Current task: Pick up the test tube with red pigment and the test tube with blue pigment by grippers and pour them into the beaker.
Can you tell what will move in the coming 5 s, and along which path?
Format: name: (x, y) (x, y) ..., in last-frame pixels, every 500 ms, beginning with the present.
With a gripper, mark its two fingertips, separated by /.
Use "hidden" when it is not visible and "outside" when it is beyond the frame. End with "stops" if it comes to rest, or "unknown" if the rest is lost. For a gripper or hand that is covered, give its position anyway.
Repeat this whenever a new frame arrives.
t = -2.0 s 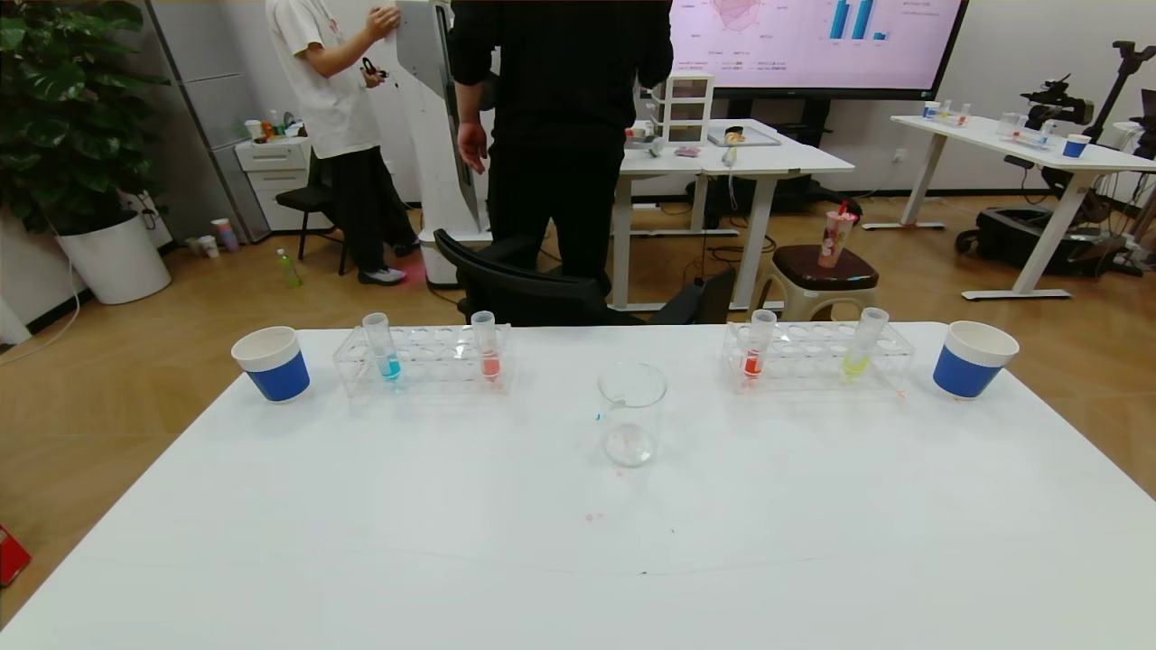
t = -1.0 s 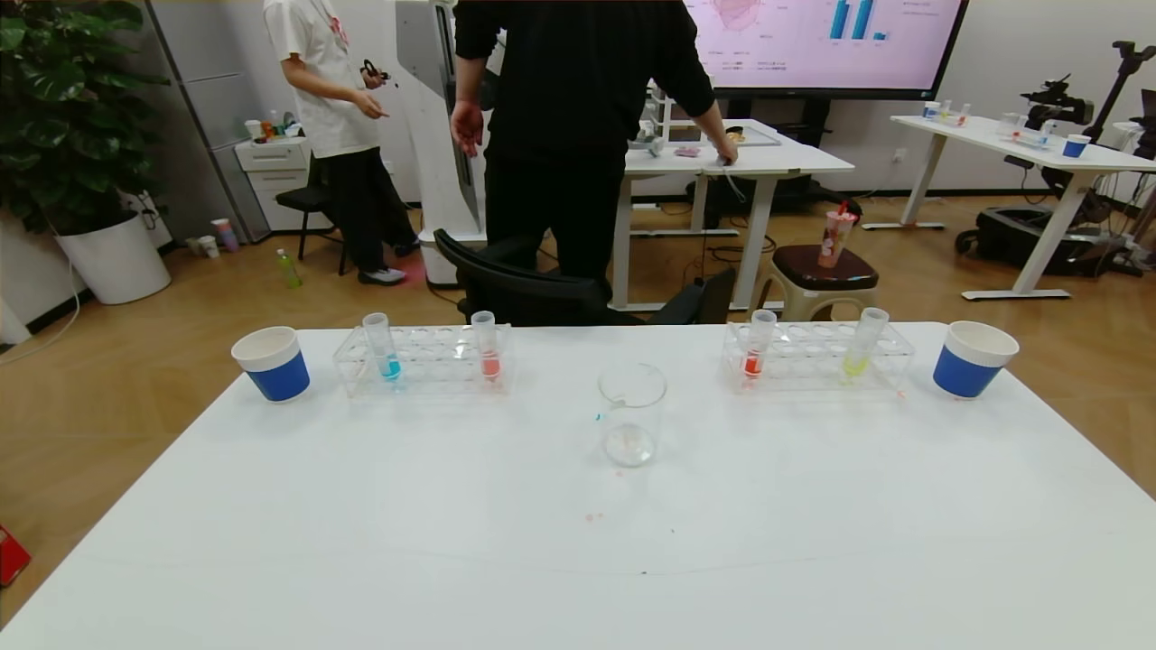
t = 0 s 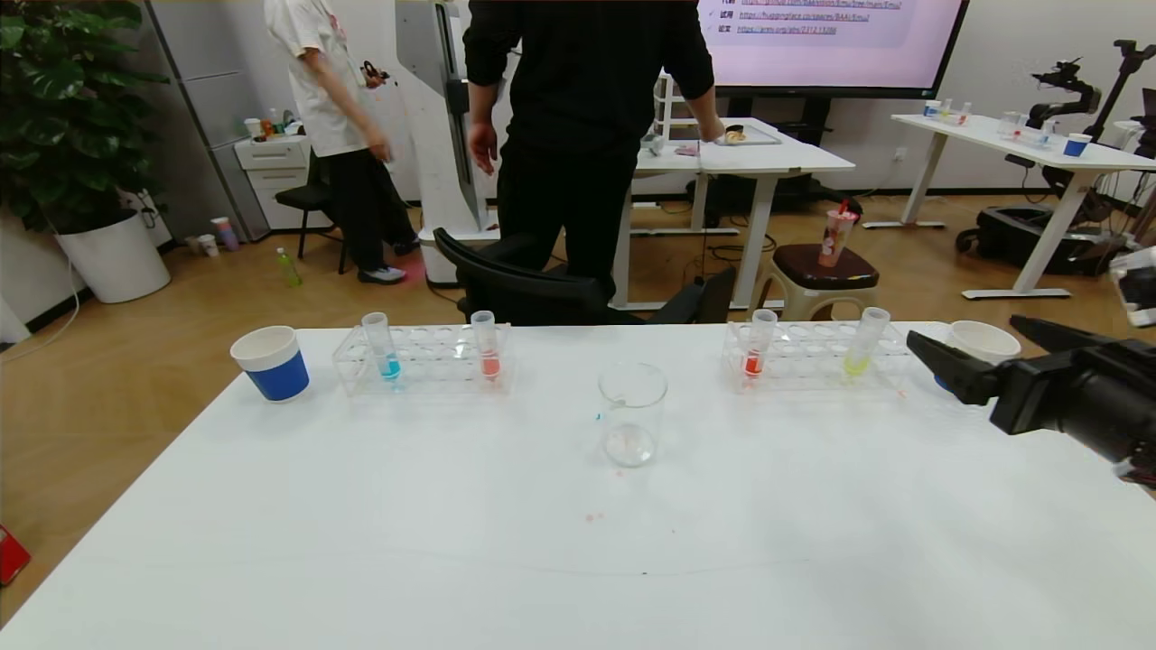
test tube with red pigment: (757, 347) (757, 347) (757, 347) (757, 347) (758, 347) (759, 345) (757, 320) (742, 284) (712, 285) (683, 288) (663, 291)
robot's right gripper: (935, 323)/(1033, 313) (806, 345)/(886, 335) (738, 342)/(807, 333) (725, 318)/(791, 311) (742, 316)/(781, 312) (751, 312)/(768, 310) (750, 288)/(767, 285) (732, 247)/(749, 242) (692, 250)/(708, 243) (664, 257)/(677, 243) (638, 272)/(650, 253)

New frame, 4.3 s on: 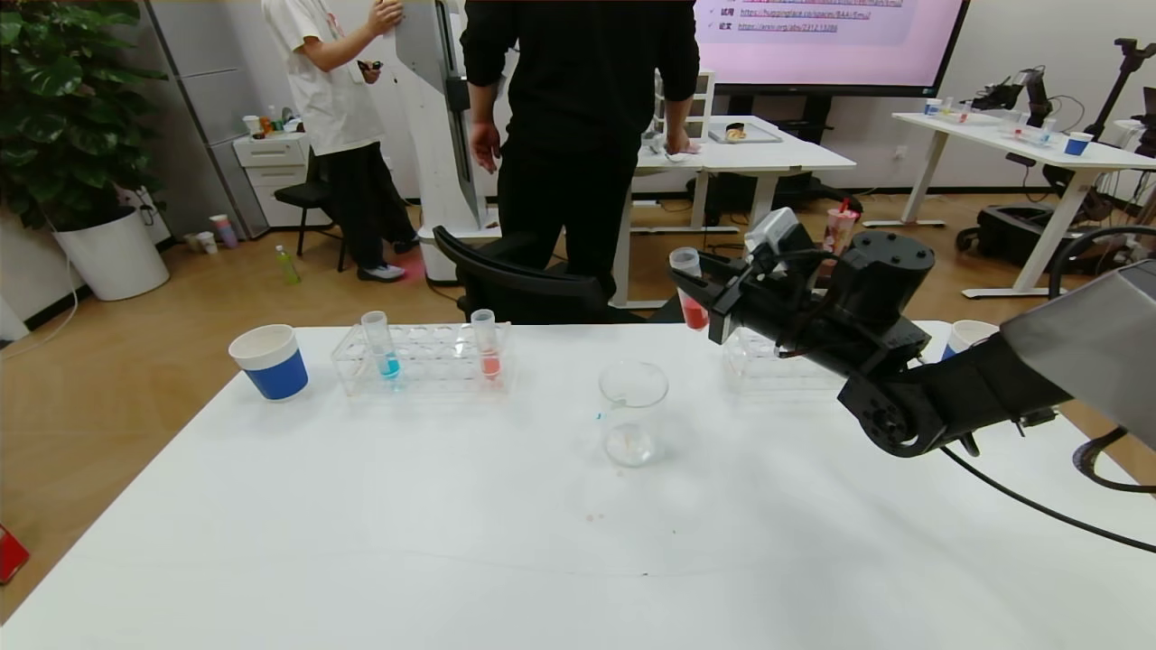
test tube with red pigment: (690, 289) (668, 287) (656, 301) (644, 315) (641, 307) (643, 309) (641, 306) (640, 304) (644, 299) (646, 289) (647, 275)
robot's right gripper: (673, 259)/(687, 247) (648, 271)/(659, 254) (628, 287)/(637, 266) (628, 319)/(635, 297) (625, 312)/(631, 290) (629, 315)/(635, 295) (628, 314)/(634, 295) (624, 315)/(629, 297) (628, 310)/(633, 293) (629, 303)/(634, 288) (626, 287)/(633, 271)

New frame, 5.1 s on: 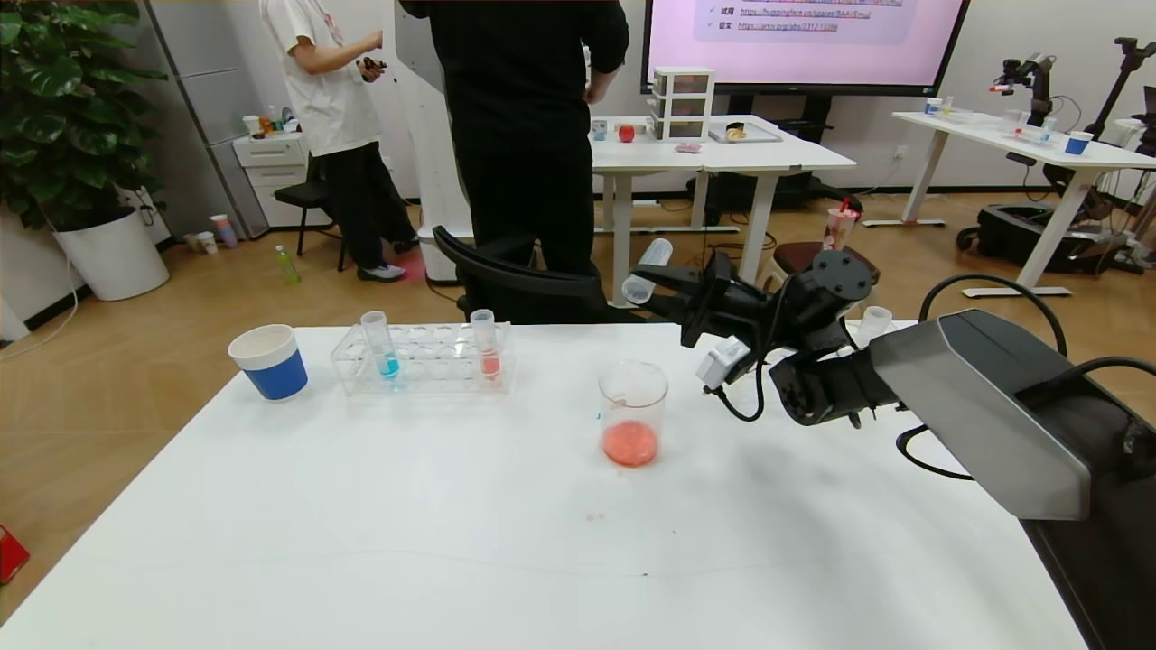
test tube with red pigment: (647, 273) (682, 246) (726, 263) (771, 285) (846, 288) (928, 288) (997, 292) (983, 328) (969, 345) (961, 350) (961, 350)
robot's right gripper: (628, 280)/(634, 262) (662, 234)/(676, 214) (718, 236)/(737, 229) (759, 250)/(777, 246) (864, 215)/(884, 214) (973, 221)/(995, 222) (999, 247)/(1021, 249) (984, 289)/(1005, 291) (962, 296)/(1011, 301) (932, 267)/(1009, 274) (866, 214)/(944, 217)

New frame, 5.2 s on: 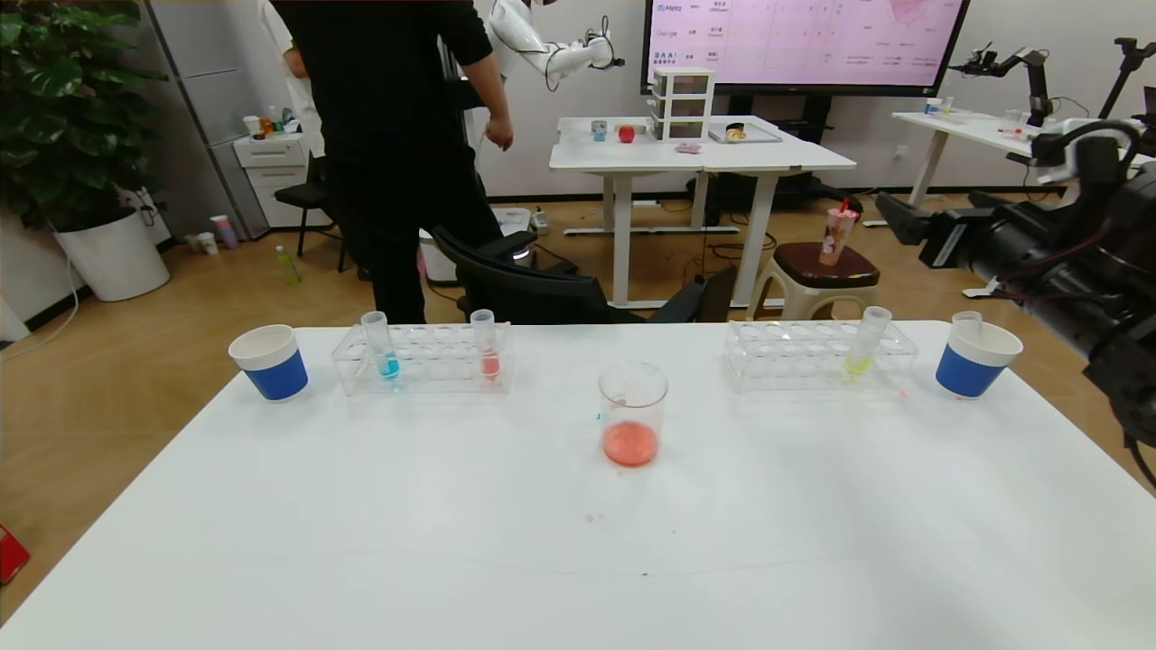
robot's left gripper: outside outside outside outside outside outside outside outside outside/(21, 596) (95, 341)/(223, 344) (256, 332)/(346, 331)
robot's right gripper: (893, 185)/(978, 189) (1130, 91)/outside outside outside outside outside stops

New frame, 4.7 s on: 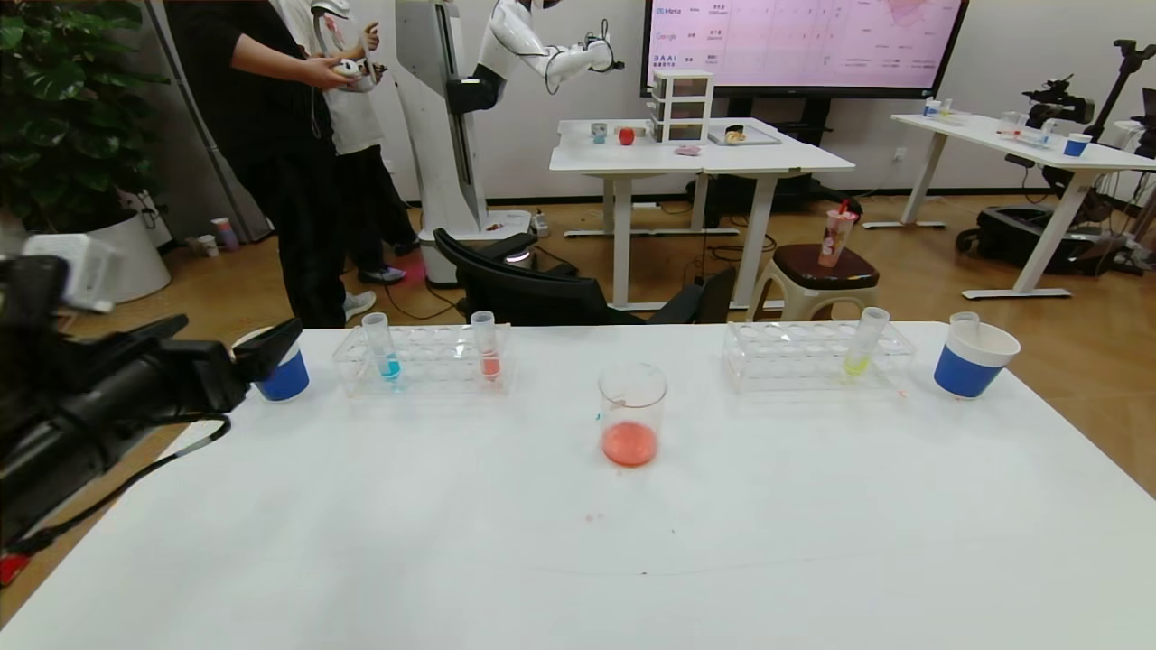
test tube with blue pigment: (383, 350) (383, 350) (383, 350) (383, 350) (382, 350) (375, 333) (363, 300) (414, 261) (472, 269) (530, 280) (589, 291)
robot's left gripper: (191, 327)/(297, 328) (292, 346)/(372, 345) (326, 333)/(398, 331) (343, 318)/(409, 315) (374, 319)/(390, 318) (371, 311)/(390, 311) (363, 271)/(383, 271) (415, 225)/(436, 227) (547, 242)/(568, 253) (602, 265)/(617, 285) (629, 266)/(639, 290)

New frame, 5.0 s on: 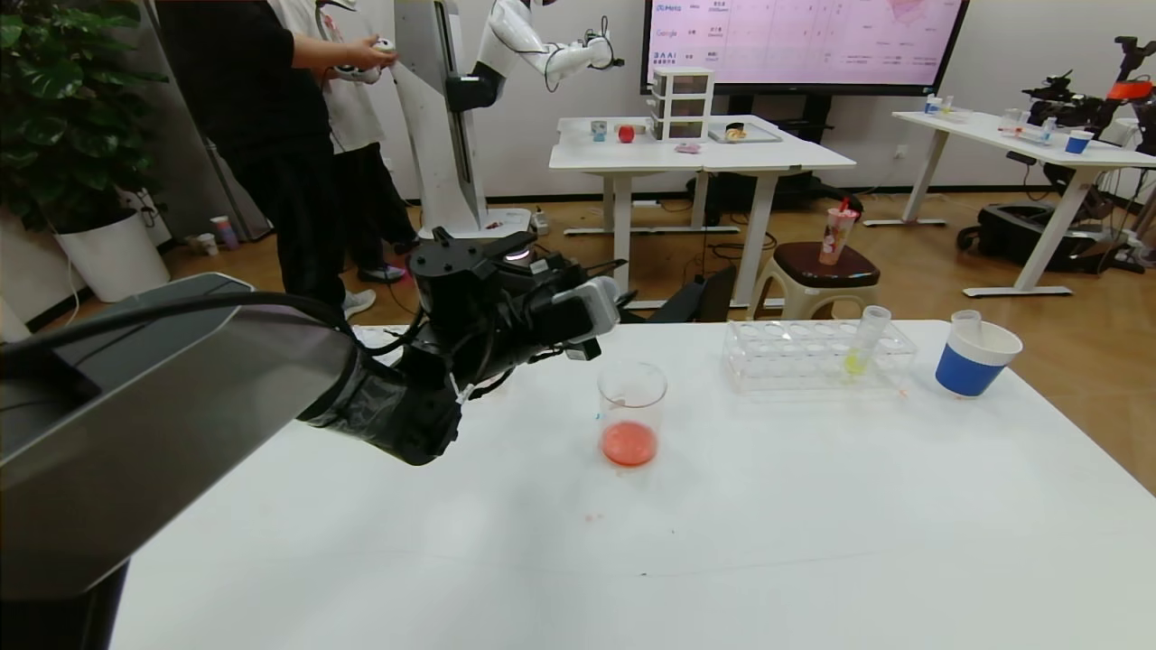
test tube with blue pigment: (589, 291) (602, 297) (611, 306) (614, 309) (614, 307) (614, 307) (615, 304) (596, 287) (521, 259) (404, 263) (287, 267)
robot's left gripper: (629, 266)/(639, 290) (647, 276)/(651, 299) (661, 295)/(662, 316) (664, 297)/(664, 317) (662, 299)/(660, 317) (664, 300)/(662, 317) (663, 303)/(661, 321) (645, 248)/(652, 270) (541, 169)/(564, 182) (450, 219)/(474, 218) (292, 233)/(317, 229)

